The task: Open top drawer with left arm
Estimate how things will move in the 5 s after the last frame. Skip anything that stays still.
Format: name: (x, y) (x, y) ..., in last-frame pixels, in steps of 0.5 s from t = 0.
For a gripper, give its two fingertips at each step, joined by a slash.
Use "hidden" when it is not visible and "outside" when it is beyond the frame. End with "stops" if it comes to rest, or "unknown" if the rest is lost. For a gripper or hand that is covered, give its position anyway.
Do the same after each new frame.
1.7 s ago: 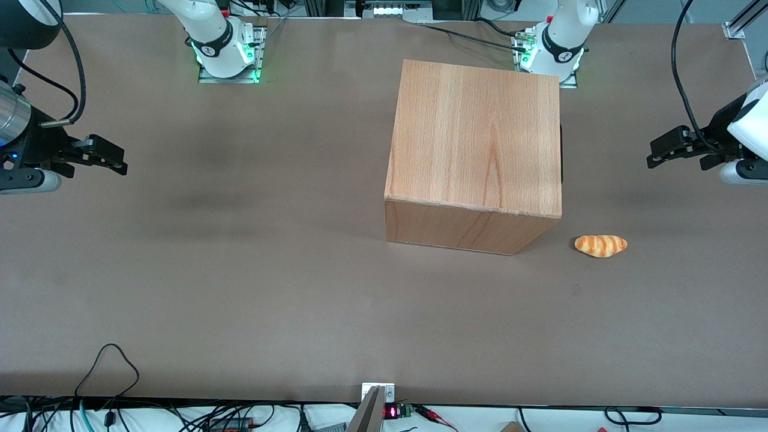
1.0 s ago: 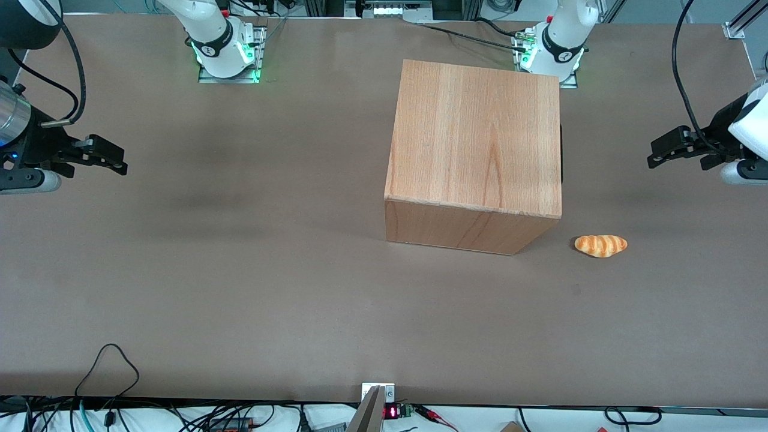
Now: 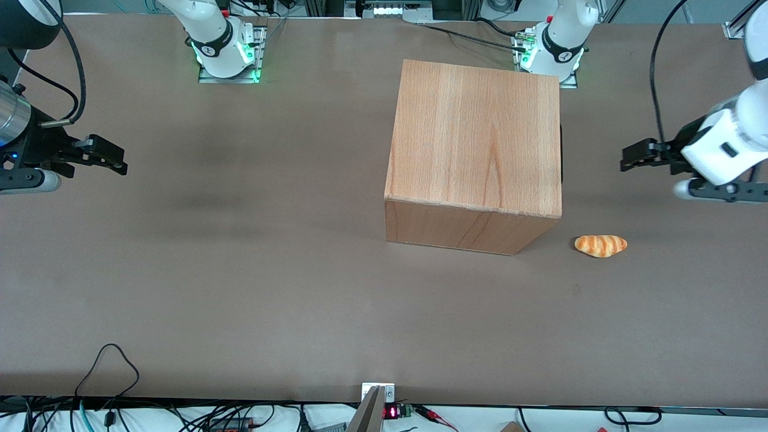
right gripper: (622, 167)/(624, 152) (606, 165)/(609, 152) (591, 164)/(594, 152) (577, 162)/(579, 152) (569, 158)/(571, 149) (560, 154)/(563, 146) (561, 156)/(564, 147) (568, 160)/(573, 148) (569, 160)/(575, 148) (563, 160)/(567, 149) (561, 160)/(564, 150)

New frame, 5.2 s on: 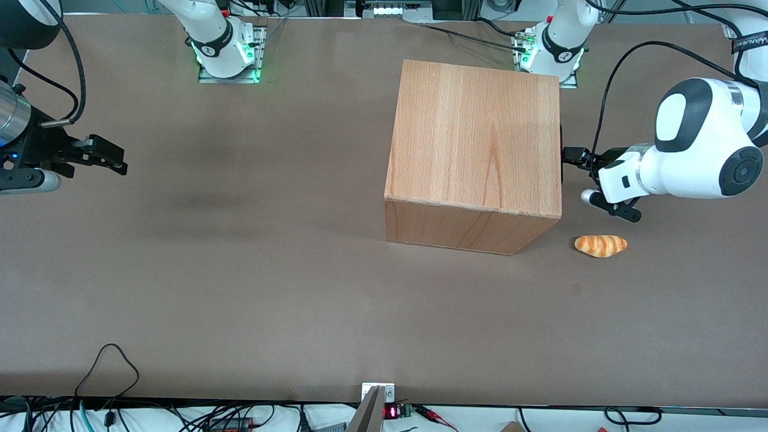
wooden top drawer with black handle: (498, 158) (498, 158) (502, 159) (506, 160) (523, 161) (541, 162) (552, 163) (568, 164) (575, 165) (583, 166) (591, 167)
right gripper: (560, 160)/(563, 150) (561, 162)/(563, 154) (563, 166)/(565, 158) (566, 169)/(569, 161) (581, 172)/(584, 166) (600, 174)/(603, 168) (612, 175)/(613, 170) (629, 177)/(630, 172) (636, 179)/(638, 173) (644, 180)/(645, 174) (653, 181)/(655, 175)

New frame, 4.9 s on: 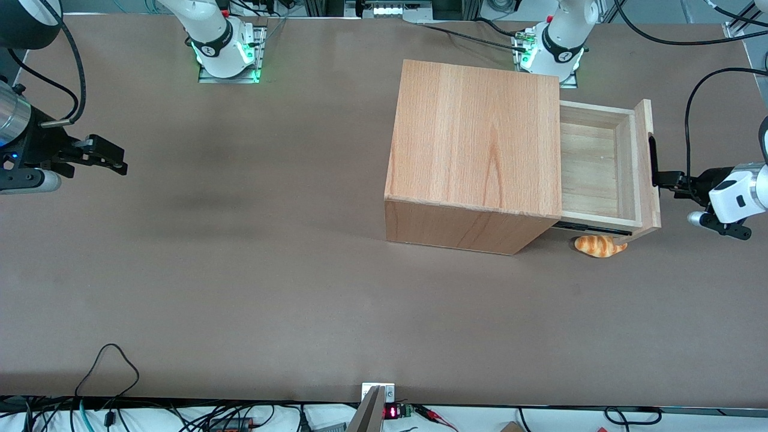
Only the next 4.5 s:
right gripper: (653, 181)/(654, 175) (657, 182)/(658, 176) (658, 187)/(661, 178) (668, 187)/(671, 178) (670, 174)/(673, 166) (661, 158)/(663, 148) (649, 144)/(651, 130) (637, 129)/(639, 112) (640, 137)/(643, 119) (643, 144)/(646, 126)

